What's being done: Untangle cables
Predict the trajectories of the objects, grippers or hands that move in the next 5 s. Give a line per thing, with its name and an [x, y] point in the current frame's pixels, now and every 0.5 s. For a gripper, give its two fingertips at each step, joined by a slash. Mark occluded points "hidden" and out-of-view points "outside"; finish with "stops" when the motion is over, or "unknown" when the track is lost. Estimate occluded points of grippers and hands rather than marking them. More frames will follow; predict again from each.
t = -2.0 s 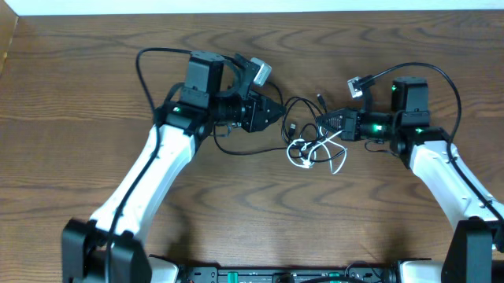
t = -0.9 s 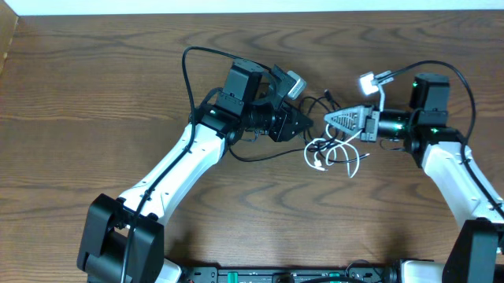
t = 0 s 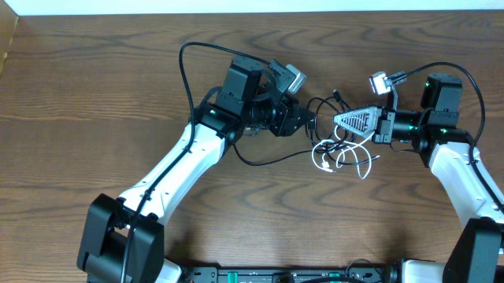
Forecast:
white cable: [342, 154] [340, 152] [327, 147] [307, 144] [295, 141] [285, 140] [278, 143] [271, 146] [266, 146] [265, 149] [266, 151]
black cable with silver plug: [291, 137] [289, 135] [280, 127] [269, 119] [266, 119] [263, 119] [260, 120] [257, 120] [252, 120] stops
black cable: [333, 133] [332, 131] [321, 121] [305, 114] [295, 116] [287, 119] [283, 123] [280, 126] [272, 126] [272, 129] [271, 131]
robot's left gripper: [300, 102]/[314, 115] [313, 112]/[314, 113] [303, 104]/[303, 105] [293, 95]/[294, 96] [284, 87]/[285, 88] [275, 83]/[276, 84] [271, 87]/[272, 88] [269, 86]/[271, 87] [265, 88]/[266, 90] [261, 90]/[262, 91] [261, 90]/[262, 91]
robot's right gripper: [335, 119]/[335, 119] [335, 118]/[335, 118] [336, 121]/[336, 121] [338, 139]/[364, 149] [317, 133]/[333, 135] [293, 131]/[305, 131] [287, 126]/[304, 127] [288, 136]/[302, 138] [282, 127]/[296, 127] [288, 111]/[301, 111] [282, 116]/[292, 113]

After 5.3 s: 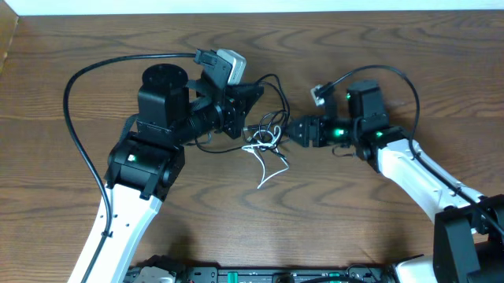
white cable: [266, 151] [280, 149] [273, 144] [251, 137] [237, 141] [222, 145] [205, 149] [194, 151] [197, 150] [207, 145] [208, 144]
black cable with silver plug: [247, 119] [252, 117] [228, 111] [185, 101] [151, 108] [125, 115] [130, 126] [149, 131] [195, 130] [221, 124] [222, 120]
black cable: [270, 131] [288, 132] [301, 133] [311, 134] [320, 145] [325, 153] [315, 154] [300, 159] stops
robot's left gripper: [261, 87]/[263, 88] [257, 85]/[259, 86] [180, 56]/[182, 56] [126, 53]/[128, 53] [82, 58]/[83, 57] [42, 68]/[44, 68] [60, 68]/[62, 67] [96, 72]/[97, 72] [201, 71]/[203, 72] [228, 75]/[229, 76] [227, 67]/[228, 68]
robot's right gripper: [282, 130]/[295, 130] [306, 136]/[306, 136] [367, 143]/[367, 143] [396, 145]/[396, 145] [430, 158]/[430, 158] [459, 174]/[459, 174] [432, 149]/[432, 149] [383, 137]/[383, 137] [374, 134]/[378, 135] [369, 119]/[402, 129] [296, 125]/[321, 114]

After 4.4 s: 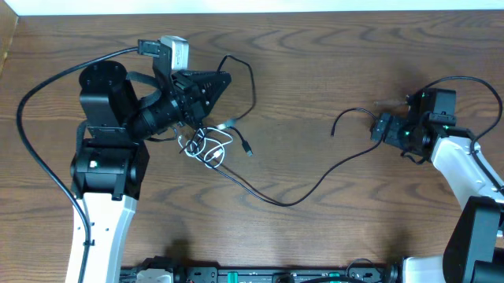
white cable: [206, 145] [208, 144] [209, 145] [207, 150] [206, 146] [207, 146] [212, 146] [250, 144] [288, 141] [323, 131] [372, 123]
black cable with silver plug: [221, 124] [222, 121] [220, 122] [211, 134] [203, 125] [194, 130] [196, 131] [202, 125] [209, 120] [220, 117] [242, 117]
black cable: [298, 163] [298, 163] [297, 163] [296, 163] [296, 163] [296, 163] [301, 161] [324, 153] [347, 145] [370, 135] [396, 128]
robot's left gripper: [228, 75]/[229, 76] [226, 70]/[227, 71] [229, 67]/[230, 68] [211, 88]/[212, 88] [186, 71]/[187, 71] [176, 81]/[177, 81] [176, 88]/[178, 88] [174, 97]/[176, 97] [160, 94]/[162, 93] [143, 92]/[145, 91] [150, 83]/[152, 83]
robot's right gripper: [373, 126]/[406, 138] [311, 121]/[337, 114] [260, 132]/[283, 121] [238, 148]/[261, 137] [219, 156]/[244, 141] [208, 157]/[232, 145] [201, 158]/[223, 149] [208, 153]/[208, 153] [279, 146]/[279, 146] [329, 134]/[329, 134] [402, 120]/[402, 120]

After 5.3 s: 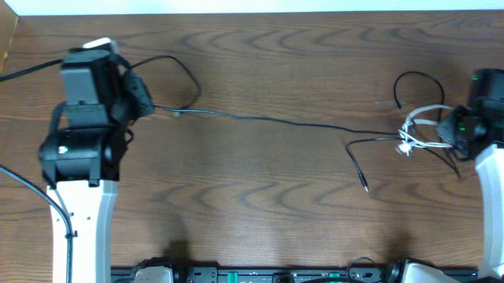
white cable: [421, 131] [431, 150] [394, 137] [356, 124] [297, 127] [284, 128] [292, 125] [299, 122] [303, 119] [306, 117] [307, 115]
black cable with silver plug: [256, 116] [169, 159] [162, 155] [155, 152] [144, 150] [140, 147] [137, 145] stops
black cable: [414, 131] [428, 130] [418, 130] [408, 130] [380, 137] [373, 139] stops
robot's left gripper: [127, 84]/[129, 84] [74, 95]/[76, 94] [83, 97]/[85, 96] [134, 90]/[140, 88] [165, 90]/[171, 88] [177, 92]/[186, 90] [234, 100]/[244, 101] [267, 107]/[273, 109] [287, 116]/[292, 119] [286, 121]/[291, 123] [294, 123]/[300, 125]
robot's right gripper: [462, 135]/[462, 135] [476, 142]/[476, 142] [462, 133]/[462, 133] [370, 102]/[370, 102] [288, 115]/[288, 115] [285, 119]/[285, 119] [293, 113]/[293, 113] [305, 106]/[305, 106] stops

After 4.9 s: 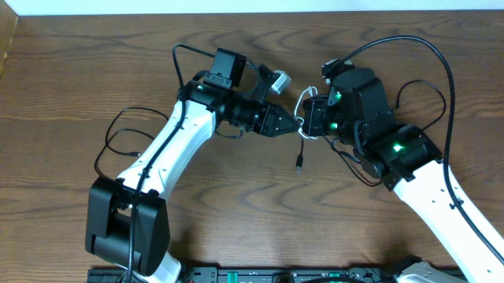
white cable: [307, 115] [307, 115] [305, 117] [304, 118] [305, 117] [307, 112] [286, 107] [260, 101] [246, 92] [210, 75] [190, 76]
black cable: [370, 141] [370, 141] [369, 141] [369, 142] [369, 142] [367, 142] [362, 141] [355, 141] [356, 147] [344, 153] [332, 154]
robot's left gripper: [294, 124]/[299, 127] [292, 120]/[297, 123] [293, 112]/[299, 114] [296, 122]/[298, 123] [295, 121]/[296, 121] [278, 99]/[279, 99] [246, 80]/[247, 80] [244, 78]/[245, 78] [232, 59]/[233, 60] [179, 48]/[181, 48] [174, 52]/[176, 52]
robot's right gripper: [305, 104]/[305, 104] [305, 104]/[305, 104] [305, 104]/[305, 104] [305, 104]/[305, 104] [312, 107]/[312, 107] [341, 108]/[341, 108] [349, 106]/[357, 108] [297, 119]/[322, 118] [266, 143]/[281, 139] [248, 134]/[248, 134] [248, 149]/[278, 138]

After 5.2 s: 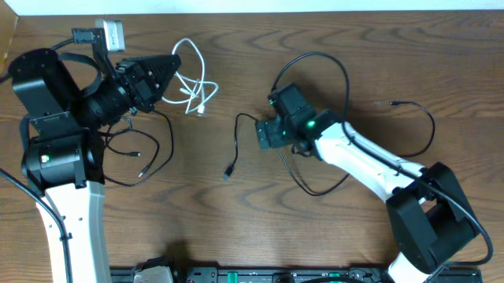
white cable: [191, 82] [199, 87] [199, 91] [198, 94] [204, 91] [228, 90] [242, 95] [193, 102] [198, 103] [201, 100] [201, 100]
robot's left gripper: [177, 59]/[178, 59] [179, 63]/[180, 63] [181, 66]/[182, 66] [185, 70]/[186, 70] [188, 73]/[189, 73] [185, 70]/[186, 71] [168, 67]/[169, 67] [170, 72]/[171, 72] stops
robot's right gripper: [258, 133]/[290, 126] [232, 110]/[250, 101] [225, 102]/[241, 92] [219, 101]/[234, 91] [228, 98]/[228, 98] [275, 112]/[275, 112] [312, 112]/[317, 112] [265, 102]/[296, 90] [250, 112]/[276, 93] [230, 119]/[257, 95] [220, 121]/[242, 94]

